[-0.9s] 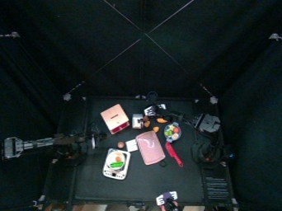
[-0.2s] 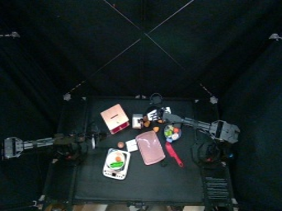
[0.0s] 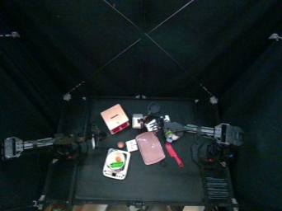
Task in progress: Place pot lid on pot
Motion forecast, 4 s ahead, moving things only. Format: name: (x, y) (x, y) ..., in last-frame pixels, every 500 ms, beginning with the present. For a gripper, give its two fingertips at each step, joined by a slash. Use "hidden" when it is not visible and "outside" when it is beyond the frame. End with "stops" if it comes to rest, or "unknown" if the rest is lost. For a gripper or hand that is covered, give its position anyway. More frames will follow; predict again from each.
dark round pot lid: (149, 122) (138, 144) (121, 156) (117, 160) (115, 162) stops
right gripper: (149, 122)/(151, 121) (137, 145)/(139, 143) (121, 157)/(122, 155) (117, 160)/(118, 158) (114, 163)/(116, 160) (115, 162)/(116, 159) stops

